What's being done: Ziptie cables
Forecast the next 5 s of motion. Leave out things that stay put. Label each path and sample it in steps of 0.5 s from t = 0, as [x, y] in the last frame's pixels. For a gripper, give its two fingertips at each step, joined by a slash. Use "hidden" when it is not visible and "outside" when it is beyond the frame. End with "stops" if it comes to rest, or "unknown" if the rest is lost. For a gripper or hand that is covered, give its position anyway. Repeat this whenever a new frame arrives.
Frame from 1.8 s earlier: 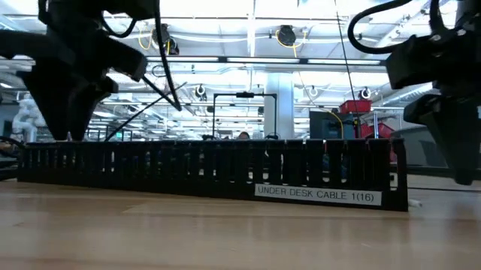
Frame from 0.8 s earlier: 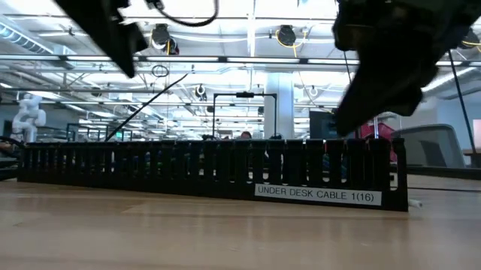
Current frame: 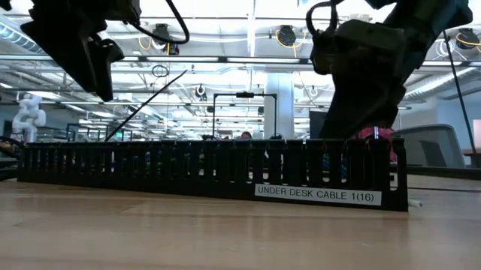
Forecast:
black slotted cable tray: [213, 170] [213, 170] [213, 170] [213, 169] [221, 169] [242, 170] [265, 170] [287, 171] [293, 170] [281, 169] [242, 167]
bundle of coloured cables: [214, 168] [214, 168] [214, 168] [214, 162] [219, 151] [235, 141] [255, 139] [278, 153] [285, 167] [275, 168] [239, 169]
black zip tie: [135, 113] [135, 113] [135, 112] [136, 112] [137, 111] [147, 110] [159, 110] [173, 108] [178, 106] [169, 106] [155, 109]
robot's left gripper: [109, 99]/[94, 91] [105, 100]/[89, 91] [106, 100]/[90, 91] [108, 99]/[93, 92] [111, 99]/[97, 92] [117, 98]/[104, 93] [117, 99]/[104, 94] [120, 98]/[109, 94] [117, 99]/[106, 96] [104, 105]/[91, 104] [104, 105]/[90, 104]
robot's right gripper: [321, 143]/[327, 152] [334, 151]/[336, 159] [332, 167]/[335, 174] [327, 190]/[330, 192] [339, 153]/[340, 154] [355, 111]/[355, 112] [407, 122]/[407, 123] [459, 145]/[459, 146] outside outside [348, 154]/[346, 165]

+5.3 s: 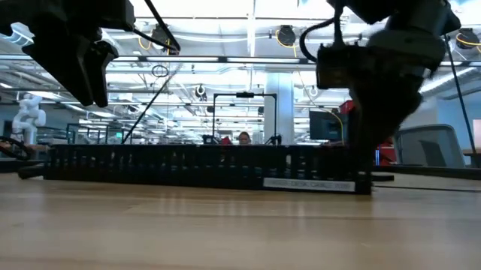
robot's left gripper: [104, 105]/[90, 104] [106, 105]/[92, 104] [106, 105]/[93, 104] [102, 122]/[92, 123] [105, 124]/[96, 128] [60, 104]/[43, 102] [44, 117]/[14, 110] [58, 139]/[29, 140] [63, 144]/[45, 145] [63, 159]/[45, 161] [57, 160]/[55, 160]
robot's right gripper: [351, 165]/[349, 170] [379, 177]/[378, 178] [423, 177]/[423, 177] [358, 156]/[359, 157] [344, 152]/[346, 154] [343, 153]/[346, 155] [343, 152]/[346, 155] [336, 149]/[340, 152] [333, 146]/[336, 150] [333, 146]/[336, 150] [385, 155]/[381, 160]

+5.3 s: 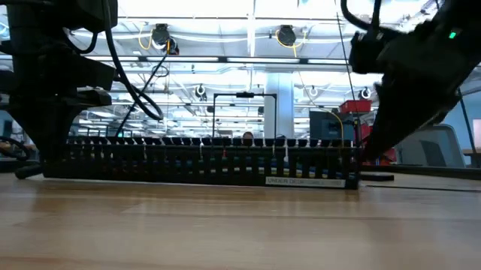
black slotted cable tray: [201, 161] [195, 163] [189, 166] [189, 166] [189, 166] [187, 166] [189, 166] [199, 166] [192, 166] [185, 167] [172, 167]
bundle of coloured cables: [202, 166] [196, 167] [190, 168] [190, 168] [190, 168] [189, 168] [190, 168] [201, 168] [193, 170] [186, 171] [172, 172]
black zip tie: [135, 103] [133, 105] [132, 107] [132, 107] [132, 107] [130, 107] [130, 108] [136, 112] [120, 111] [105, 110] [76, 107]
robot's left gripper: [56, 160]/[55, 160] [41, 160]/[39, 161] [49, 152]/[33, 151] [51, 152]/[34, 151] [49, 152]/[40, 152] [49, 152]/[40, 152] [49, 152]/[40, 152] [42, 153]/[33, 153] [42, 153]/[33, 153] [42, 153]/[33, 153] [38, 153]/[30, 153]
robot's right gripper: [362, 158]/[367, 159] [365, 149]/[367, 152] [362, 118]/[364, 126] [315, 127]/[320, 134] [309, 143]/[313, 149] [310, 173]/[314, 177] [317, 192]/[321, 193] [336, 201]/[336, 201] [344, 197]/[344, 197] [348, 177]/[348, 177] [308, 151]/[313, 159]

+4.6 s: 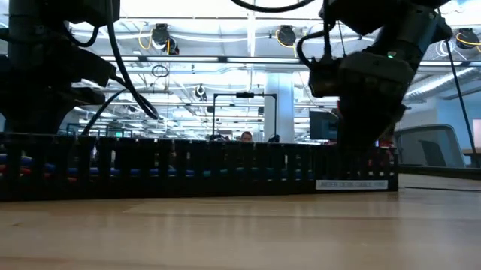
black slotted cable tray: [184, 167] [169, 167] [160, 167] [160, 167] [160, 167] [160, 167] [160, 167] [160, 167] [160, 167] [158, 167] [153, 167]
bundle of coloured cables: [184, 172] [169, 172] [162, 172] [162, 172] [162, 172] [162, 172] [162, 172] [162, 172] [162, 172] [160, 172] [157, 172]
black zip tie: [101, 110] [69, 106] [66, 106] [64, 106] [66, 100] [67, 99] [67, 99] [67, 99] [67, 99] [63, 98] [56, 96]
robot's left gripper: [41, 153]/[33, 153] [38, 153]/[30, 153] [38, 153]/[30, 153] [38, 96]/[36, 91] outside outside outside outside outside stops
robot's right gripper: [338, 173]/[338, 174] [300, 146]/[307, 155] [263, 122]/[273, 135] [290, 117]/[297, 123] [317, 135]/[321, 137] [321, 138]/[325, 139] [323, 140]/[330, 141] [331, 185]/[339, 184] [333, 177]/[342, 174] [320, 177]/[331, 177] [314, 181]/[328, 182]

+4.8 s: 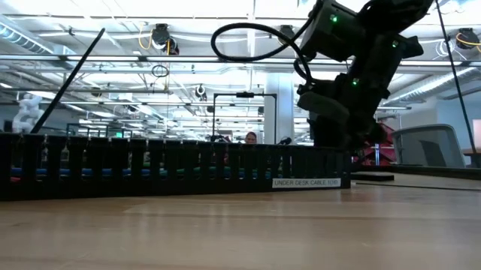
black slotted cable tray: [155, 167] [151, 167] [148, 168] [140, 167] [133, 163] [155, 165] [160, 166] stops
bundle of coloured cables: [158, 172] [156, 172] [165, 172] [167, 171] [161, 167] [182, 169] [188, 170] stops
black zip tie: [58, 97] [54, 94] [66, 89] [70, 85] [86, 89] [120, 98] [128, 100] stops
robot's left gripper: outside outside outside outside outside outside outside [110, 60]/[110, 60] [174, 80]/[174, 80] [178, 104]/[178, 104] [183, 118]/[183, 118]
robot's right gripper: [312, 174]/[325, 176] [313, 188]/[327, 190] [303, 185]/[317, 189] [302, 185]/[314, 187] [304, 174]/[314, 173] [307, 173]/[317, 172] [317, 159]/[325, 156] [320, 90]/[329, 94] [269, 93]/[276, 96] [256, 109]/[262, 111] [250, 127]/[259, 129]

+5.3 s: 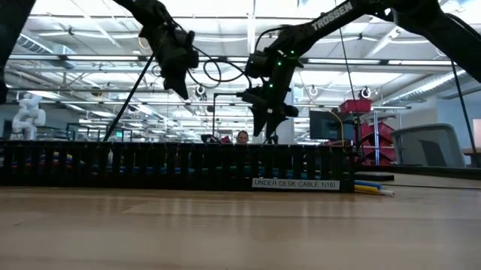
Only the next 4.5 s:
flat black tray cover: [282, 175] [282, 175] [282, 175] [287, 175] [295, 175] stops
robot's right gripper: [255, 135]/[266, 137] [260, 149]/[278, 151] [253, 167]/[275, 169] [259, 173]/[280, 173] [272, 182]/[285, 181] [269, 170]/[280, 169] [266, 165]/[276, 165] [262, 164]/[277, 164] [263, 171]/[278, 172] [265, 176]/[280, 176]

